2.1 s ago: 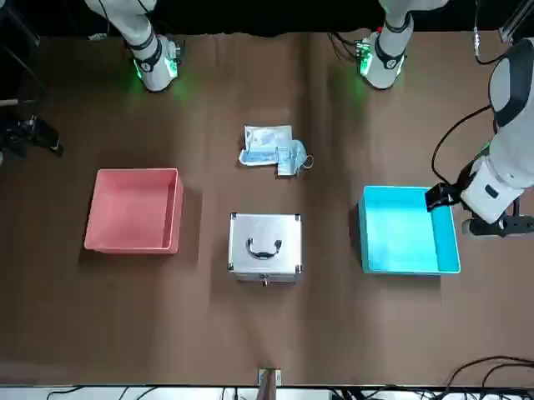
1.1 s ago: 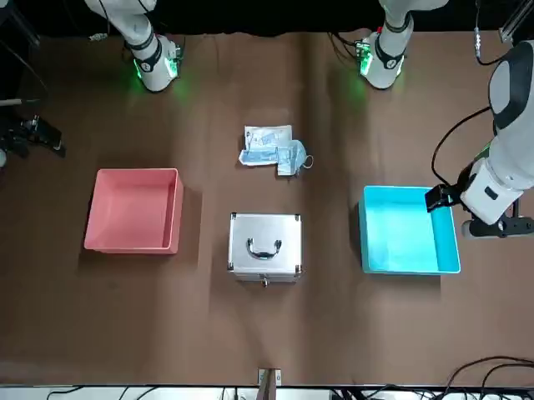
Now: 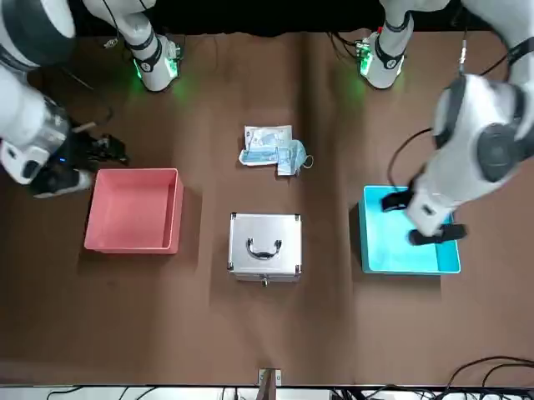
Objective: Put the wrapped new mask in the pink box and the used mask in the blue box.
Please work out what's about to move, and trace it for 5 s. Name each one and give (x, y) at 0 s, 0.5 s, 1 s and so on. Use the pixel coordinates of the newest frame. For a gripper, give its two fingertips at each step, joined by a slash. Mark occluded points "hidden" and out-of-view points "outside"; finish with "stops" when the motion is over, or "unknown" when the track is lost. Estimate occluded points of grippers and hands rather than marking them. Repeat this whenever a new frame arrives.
wrapped mask in plastic packet: (266, 146) (266, 146) (266, 146) (266, 146) (266, 146) (266, 146) (257, 147) (249, 148) (233, 151) (187, 174) (134, 205)
folded blue used mask: (291, 157) (291, 157) (291, 157) (291, 157) (291, 157) (291, 157) (291, 157) (290, 157) (290, 158) (299, 170) (315, 189)
left gripper: (128, 158)/(127, 164) (190, 165)/(189, 174) (231, 148)/(230, 154) (252, 135)/(252, 140) (259, 139)/(258, 145) (262, 138)/(261, 143) (251, 141)/(250, 145) (240, 143)/(239, 147) (221, 147)/(220, 151) (172, 169)/(172, 173) (119, 198)/(119, 202)
right gripper: (382, 202)/(384, 212) (329, 183)/(330, 192) (300, 171)/(301, 179) (285, 165)/(287, 174) (279, 159)/(282, 167) (278, 153)/(281, 162) (279, 154)/(282, 161) (280, 155)/(282, 160) (280, 155)/(282, 159) (289, 166)/(291, 170) (305, 183)/(306, 188)

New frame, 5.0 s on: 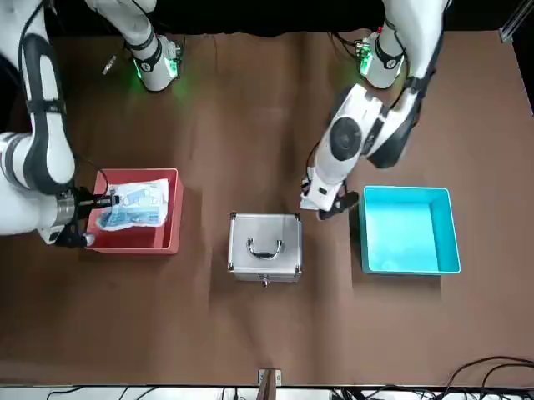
folded blue used mask: (315, 189) (368, 214) (414, 229) (407, 230) (400, 231) (402, 230) (402, 231) (400, 232) stops
left gripper: (119, 198)/(119, 202) (118, 203)/(118, 208) (119, 204)/(119, 209) (103, 205)/(103, 211) (86, 206)/(86, 212) (71, 193)/(70, 200) (65, 171)/(63, 178) (61, 153)/(59, 160) (54, 149)/(51, 156) (47, 144)/(44, 150) (45, 142)/(42, 149)
right gripper: (305, 183)/(306, 188) (364, 210)/(366, 215) (416, 225)/(417, 230) (407, 228)/(408, 233) (399, 232)/(400, 236) (398, 232)/(399, 236) (398, 234)/(399, 238) (396, 234)/(397, 240) (398, 233)/(398, 242) (407, 233)/(408, 242) (426, 200)/(428, 211)

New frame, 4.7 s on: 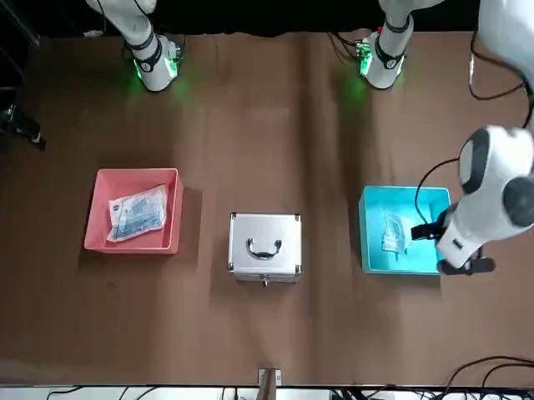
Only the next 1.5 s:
right gripper: (411, 229)/(412, 239) (433, 185)/(436, 196) (436, 174)/(439, 185) (436, 174)/(438, 185)

